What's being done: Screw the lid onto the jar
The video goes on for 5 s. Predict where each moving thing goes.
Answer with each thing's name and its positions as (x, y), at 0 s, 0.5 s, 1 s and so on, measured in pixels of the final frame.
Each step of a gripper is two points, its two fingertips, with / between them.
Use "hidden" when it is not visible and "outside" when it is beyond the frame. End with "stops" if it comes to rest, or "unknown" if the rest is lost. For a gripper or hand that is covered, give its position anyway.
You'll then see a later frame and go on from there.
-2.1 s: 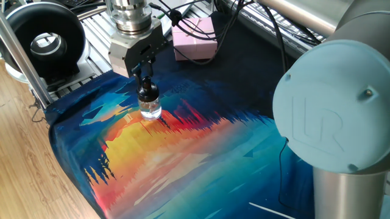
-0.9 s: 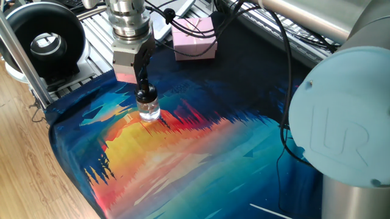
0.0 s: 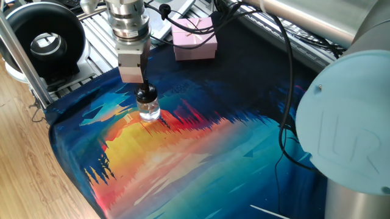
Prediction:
gripper: (140, 86)/(142, 75) (141, 88)/(142, 76) (142, 89)/(142, 78) (143, 90)/(142, 78) (142, 88)/(141, 82) stops

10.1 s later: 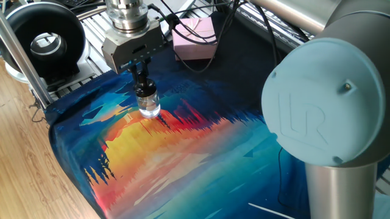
gripper: (141, 78)/(143, 77) (140, 78)/(142, 77) (139, 77)/(141, 76) (139, 78)/(141, 77) (142, 79)/(144, 77) (143, 80)/(145, 78) (142, 82)/(145, 80) (142, 82)/(148, 79) (141, 83)/(147, 79) (139, 84)/(146, 80) (133, 89)/(151, 78)

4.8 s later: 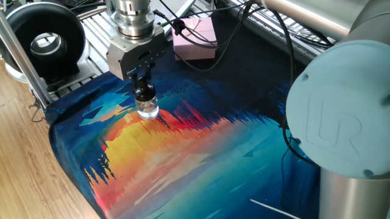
gripper: (136, 87)/(149, 79) (136, 87)/(153, 76) (132, 84)/(149, 71) (132, 80)/(142, 70) (132, 91)/(138, 74) (130, 84)/(132, 67) (132, 86)/(131, 69) (138, 85)/(137, 73) (140, 88)/(138, 76) (141, 91)/(139, 79) (141, 91)/(139, 79)

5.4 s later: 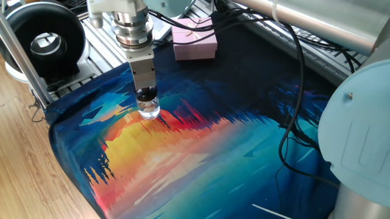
gripper: (143, 90)/(140, 78) (144, 89)/(140, 78) (145, 89)/(141, 78) (144, 86)/(143, 80) (144, 86)/(142, 80) (143, 85)/(141, 80) (143, 83)/(143, 81) stops

